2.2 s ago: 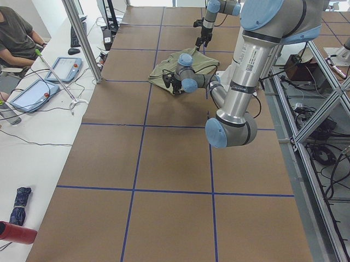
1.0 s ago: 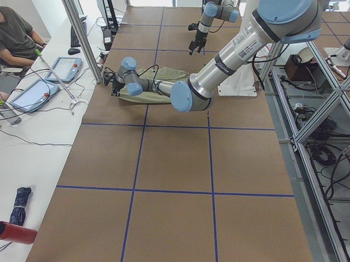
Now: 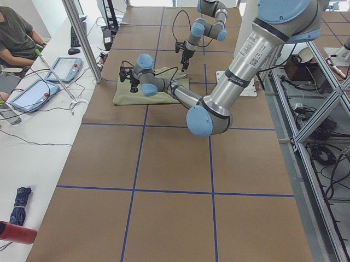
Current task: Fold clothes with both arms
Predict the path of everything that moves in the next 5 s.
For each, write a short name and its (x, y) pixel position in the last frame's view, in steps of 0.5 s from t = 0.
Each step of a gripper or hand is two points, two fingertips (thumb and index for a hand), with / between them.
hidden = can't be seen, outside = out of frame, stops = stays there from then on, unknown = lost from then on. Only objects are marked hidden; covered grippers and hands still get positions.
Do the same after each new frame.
robot's left gripper: (131, 91)/(131, 83) (133, 92)/(132, 84) (133, 93)/(132, 85) (133, 93)/(133, 86) (134, 93)/(133, 85) (135, 93)/(134, 85) (137, 94)/(136, 86) (137, 94)/(136, 86) (137, 94)/(137, 86) (138, 93)/(137, 85) (142, 93)/(141, 85)
robot's right gripper: (182, 71)/(182, 64) (181, 78)/(180, 74) (182, 79)/(182, 79) (182, 77)/(182, 77) (183, 69)/(183, 69) (182, 71)/(181, 70) (182, 77)/(179, 69) (184, 79)/(181, 70) (183, 72)/(179, 64) (184, 64)/(180, 56) (176, 72)/(172, 63)

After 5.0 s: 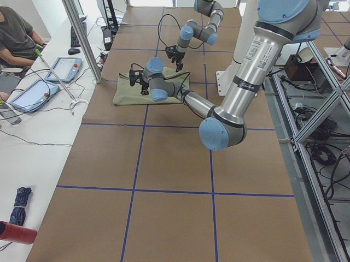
human hand on the left: (33, 61)/(36, 63) (33, 61)/(36, 63) (35, 56)/(38, 59) (42, 44)/(46, 47) (46, 38)/(50, 40) (46, 39)/(50, 41) (46, 40)/(50, 42) (46, 41)/(50, 42) (46, 43)/(49, 44) (44, 45)/(47, 46) (43, 47)/(46, 48)
robot's left gripper: (142, 93)/(141, 85) (144, 94)/(143, 86) (144, 94)/(143, 85) (144, 93)/(144, 84) (145, 91)/(144, 83) (146, 90)/(145, 81) (148, 90)/(148, 81) stops
robot's right gripper: (177, 72)/(173, 63) (174, 76)/(170, 67) (174, 77)/(170, 68) (174, 77)/(171, 68) (172, 70)/(169, 62) (173, 64)/(169, 56) (162, 73)/(160, 65) (154, 78)/(153, 69) (146, 71)/(145, 62) (147, 68)/(145, 59) (163, 72)/(166, 65)

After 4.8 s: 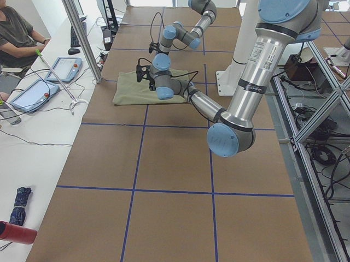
olive green shirt: (152, 87) (152, 87) (152, 87) (152, 87) (152, 87) (153, 86) (153, 86) (157, 85) (161, 84) stops
human hand on the left: (44, 46)/(46, 47) (42, 48)/(45, 50) (42, 49)/(44, 52) (41, 50)/(43, 53) stops
robot's left gripper: (150, 88)/(150, 79) (150, 89)/(150, 80) (150, 89)/(150, 80) (150, 89)/(150, 80) (150, 89)/(150, 80) (150, 89)/(150, 80) (156, 87)/(154, 79) (181, 87)/(178, 79) (193, 96)/(189, 89) (197, 99)/(194, 92) (197, 100)/(194, 94)
robot's right gripper: (157, 72)/(158, 64) (176, 69)/(180, 64) (180, 71)/(186, 68) (179, 72)/(184, 69) (179, 73)/(183, 70) (181, 72)/(181, 72) (183, 71)/(183, 71) (189, 67)/(189, 67) stops

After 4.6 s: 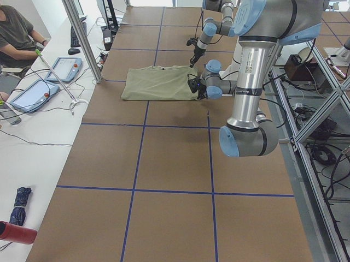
olive green shirt: (161, 83) (161, 83) (161, 83) (161, 83) (162, 83) (164, 82) (166, 81) (167, 79) (165, 81) (162, 82) (160, 82)
robot's left gripper: (198, 99)/(195, 93) (197, 100)/(194, 94) (195, 101)/(193, 95) (195, 100)/(193, 95) (194, 95)/(194, 95) (197, 89)/(197, 88) (205, 73)/(205, 73) (187, 69)/(187, 69) (167, 75)/(166, 75) (157, 84)/(156, 84) (141, 93)/(141, 92)
robot's right gripper: (191, 67)/(191, 67) (191, 67)/(191, 67) (191, 67)/(191, 67) (191, 67)/(191, 67) (191, 67)/(191, 67) (194, 64)/(194, 64) (197, 53)/(197, 53) (182, 48)/(183, 48) (164, 54)/(164, 54) (158, 62)/(158, 62) (146, 64)/(147, 63)

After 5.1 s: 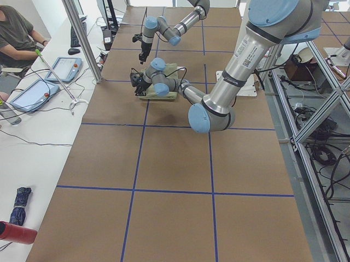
robot's left gripper: (137, 95)/(136, 93) (133, 97)/(131, 87) (142, 107)/(144, 94) (145, 132)/(152, 118) (145, 162)/(154, 147) (147, 176)/(155, 158) (152, 174)/(158, 155) (149, 169)/(156, 151) (147, 174)/(155, 156) stops
robot's right gripper: (142, 64)/(144, 62) (137, 56)/(141, 51) (145, 39)/(148, 35) (157, 23)/(158, 19) (169, 16)/(169, 11) (173, 13)/(173, 9) (172, 9)/(172, 5) (174, 5)/(174, 1) stops

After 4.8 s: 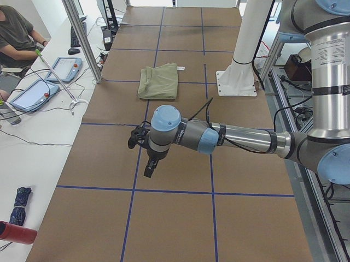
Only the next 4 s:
robot's left gripper: (149, 174)/(157, 156) (151, 175)/(158, 157) (152, 175)/(159, 158) (152, 177)/(160, 159) (154, 176)/(160, 158) (156, 174)/(161, 156) (156, 173)/(161, 155) stops

